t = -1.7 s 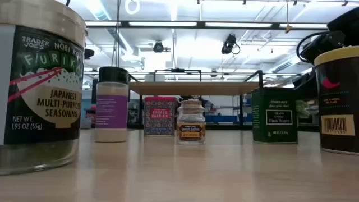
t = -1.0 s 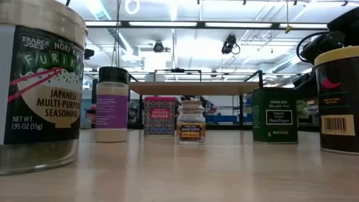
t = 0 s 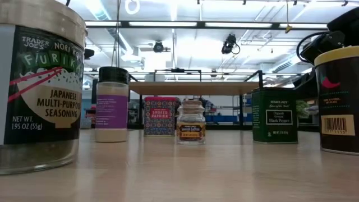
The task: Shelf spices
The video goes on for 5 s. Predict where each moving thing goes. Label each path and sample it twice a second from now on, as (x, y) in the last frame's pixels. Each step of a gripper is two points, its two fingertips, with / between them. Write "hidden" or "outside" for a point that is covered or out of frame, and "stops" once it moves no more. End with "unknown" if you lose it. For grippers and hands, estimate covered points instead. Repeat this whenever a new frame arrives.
robot's right gripper: (286, 99)/(286, 99) (286, 99)/(286, 99) (286, 99)/(286, 99) (286, 99)/(286, 99) (286, 99)/(286, 99) (286, 99)/(286, 99) (286, 99)/(286, 99) (286, 99)/(286, 99) (284, 95)/(284, 95) (280, 85)/(280, 85) (276, 87)/(276, 87)

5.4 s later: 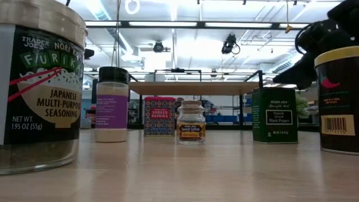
robot's left gripper: (93, 52)/(86, 45) (93, 52)/(86, 45) (93, 52)/(86, 45) (93, 52)/(86, 44) (93, 52)/(86, 45) (93, 49)/(86, 42) (93, 47)/(86, 38) (93, 43)/(86, 35) stops
robot's right gripper: (273, 81)/(273, 81) (271, 87)/(271, 87) (261, 72)/(261, 72) (216, 44)/(216, 44) (180, 44)/(180, 49) (151, 81)/(152, 82) (152, 100)/(154, 99) (147, 97)/(150, 95) (146, 97)/(150, 95) (148, 97)/(151, 96) (154, 102)/(157, 101)

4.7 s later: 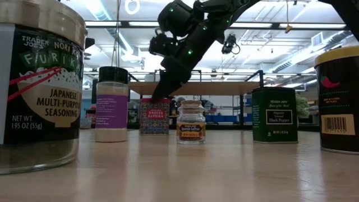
red smoked paprika tin: (155, 116) (155, 116) (153, 115) (149, 107) (147, 79) (159, 67) (176, 72) (192, 74) (211, 74) (222, 74) (232, 75)
robot's right gripper: (153, 101)/(155, 99) (157, 106)/(160, 106) (155, 105)/(157, 106) (153, 100)/(155, 101) (150, 64)/(152, 68) (158, 54)/(162, 56) (178, 67)/(182, 71) (194, 65)/(196, 70) (218, 69)/(220, 73) (230, 68)/(231, 69) (235, 71)/(235, 73)

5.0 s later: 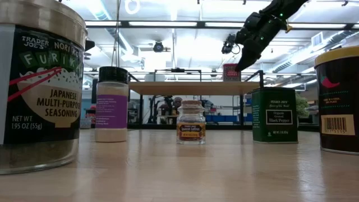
robot's left gripper: (93, 44)/(86, 38) (93, 44)/(86, 38) (93, 44)/(86, 39) (93, 44)/(86, 39) (93, 44)/(86, 39) (93, 44)/(86, 38) (93, 44)/(86, 38) (93, 44)/(86, 38) (93, 44)/(86, 38) (93, 35)/(86, 28) (93, 35)/(86, 28)
robot's right gripper: (235, 71)/(235, 73) (234, 76)/(234, 78) (235, 70)/(235, 72) (237, 63)/(238, 65) (253, 51)/(255, 53) (239, 67)/(239, 67) (237, 80)/(237, 80) (239, 81)/(239, 81) (250, 65)/(250, 65) (255, 44)/(255, 45) (243, 72)/(243, 72)

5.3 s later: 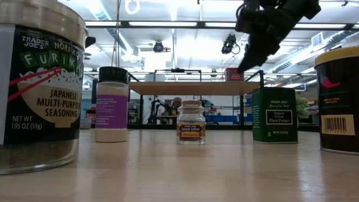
green black pepper tin: (274, 116) (274, 116) (274, 116) (274, 115) (273, 115) (273, 115) (256, 74) (245, 52) (243, 59) (240, 67) (240, 71)
robot's left gripper: (94, 39)/(88, 33) (94, 41)/(88, 35) (95, 41)/(88, 35) (95, 44)/(88, 37) (95, 43)/(88, 36) (95, 43)/(88, 36) (95, 43)/(88, 36) (95, 43)/(88, 36) (95, 47)/(88, 40) (96, 48)/(90, 42) (96, 48)/(90, 42)
robot's right gripper: (237, 69)/(236, 70) (242, 43)/(233, 58) (251, 50)/(238, 60) (273, 70)/(259, 80) (279, 97)/(264, 99) (277, 98)/(268, 99) (255, 55)/(250, 57) (245, 41)/(243, 42) (244, 63)/(242, 64) (243, 63)/(240, 65) (241, 62)/(239, 65)

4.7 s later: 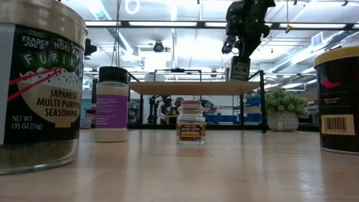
robot's right gripper: (241, 63)/(239, 65) (241, 62)/(238, 64) (246, 50)/(245, 53) (255, 54)/(255, 54) (243, 69)/(243, 69) (245, 76)/(245, 76) (239, 78)/(239, 78) (238, 78)/(238, 78) (237, 63)/(237, 63) (251, 63)/(251, 63) (249, 69)/(249, 69)

